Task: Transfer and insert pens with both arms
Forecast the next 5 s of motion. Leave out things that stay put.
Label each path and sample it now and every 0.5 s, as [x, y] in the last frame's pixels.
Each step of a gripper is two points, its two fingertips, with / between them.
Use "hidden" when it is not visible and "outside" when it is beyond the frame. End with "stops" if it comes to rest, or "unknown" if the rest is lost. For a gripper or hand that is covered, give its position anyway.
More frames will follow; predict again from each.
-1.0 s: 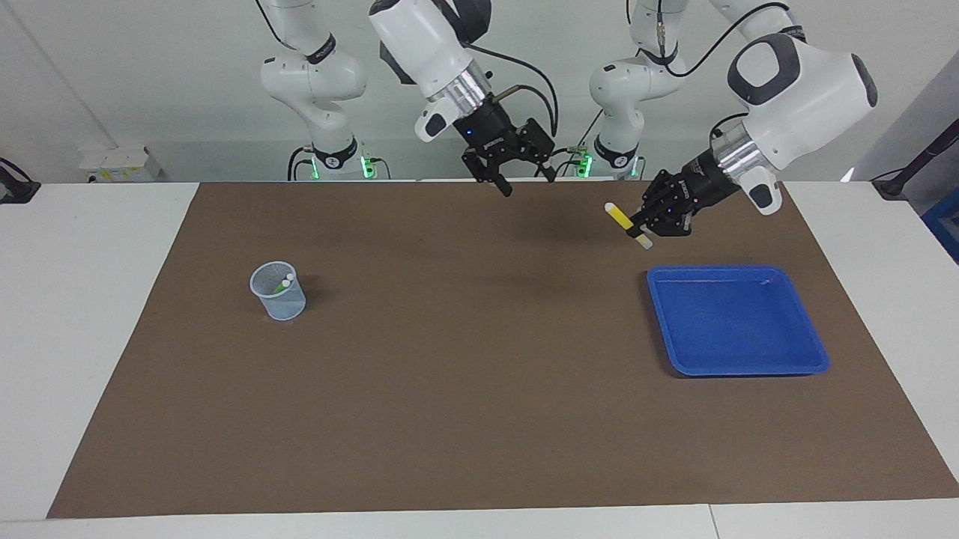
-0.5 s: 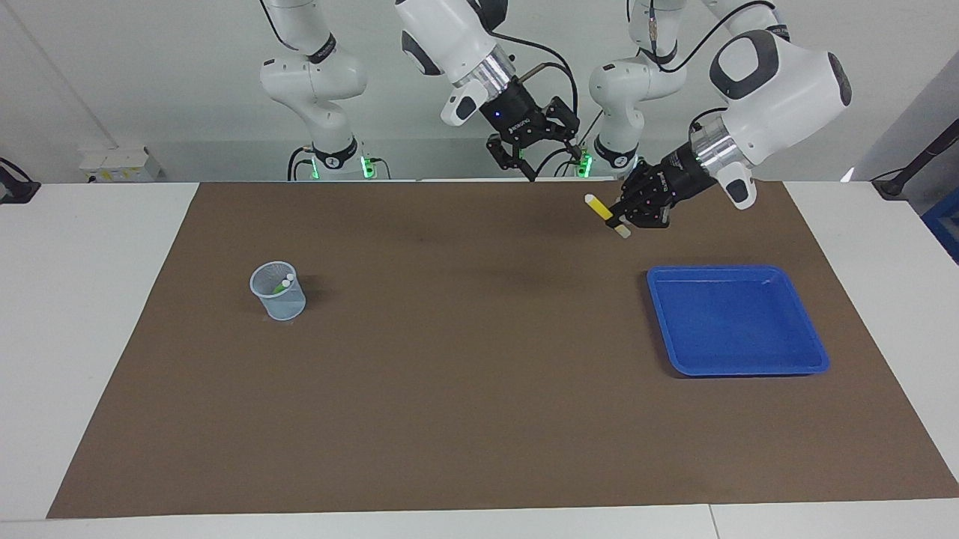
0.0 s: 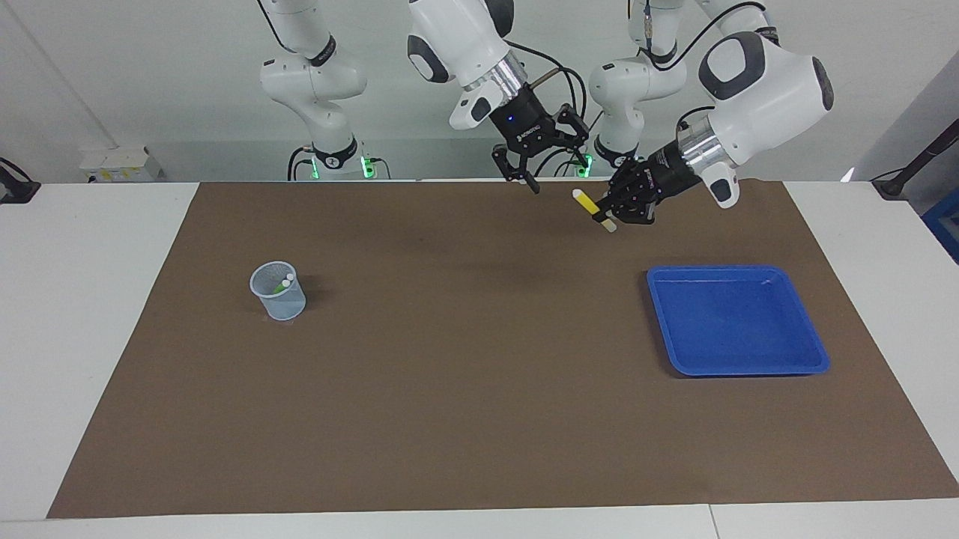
yellow pen: [595, 211] [587, 205] [586, 204] [583, 204] [581, 202] [573, 209] [489, 219] [371, 225] [302, 247] [286, 274] [281, 288]
robot's left gripper: [595, 218]/[594, 211] [589, 214]/[588, 207] [587, 212]/[585, 205] [585, 211]/[583, 204] [583, 211]/[582, 203] [575, 213]/[571, 189] [584, 218]/[578, 179] [604, 228]/[598, 190] [626, 233]/[617, 195] [626, 233]/[618, 196] [642, 236]/[640, 202]
robot's right gripper: [541, 191]/[586, 168] [550, 203]/[588, 184] [556, 203]/[586, 189] [560, 203]/[583, 192] [569, 199]/[578, 195] [557, 209]/[565, 205] [473, 219]/[482, 217] [364, 226]/[372, 222] [281, 259]/[289, 253] [276, 283]/[284, 277] [252, 273]/[286, 249]

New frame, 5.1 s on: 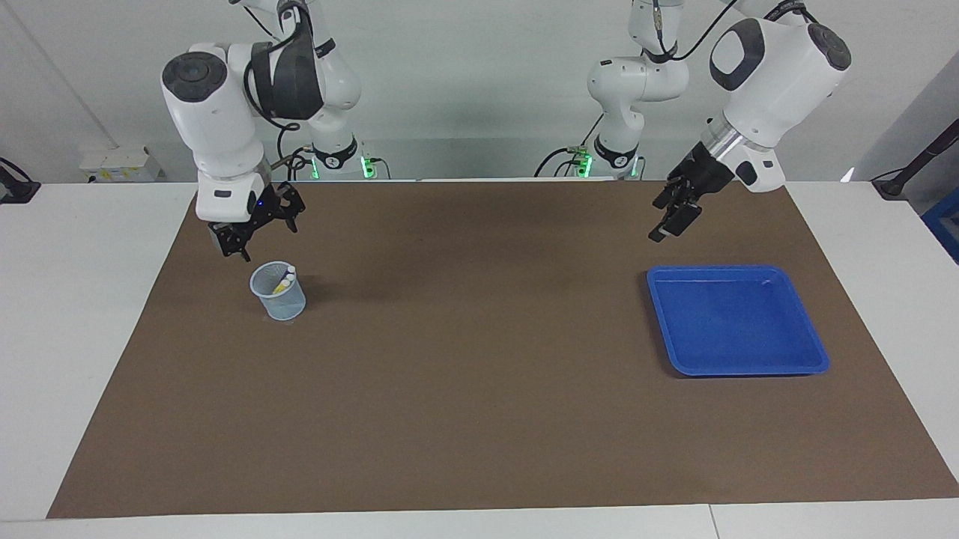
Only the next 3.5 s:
robot's left gripper: [651, 237]/[653, 206] [713, 233]/[739, 213] [747, 216]/[795, 211] [736, 223]/[787, 221] [731, 224]/[784, 223] [732, 215]/[784, 213] stops
robot's right gripper: [248, 259]/[290, 233] [265, 219]/[315, 198] [257, 227]/[310, 210] [248, 228]/[302, 214] [242, 225]/[297, 213] [235, 225]/[289, 215] [216, 220]/[272, 212] [212, 203]/[269, 194]

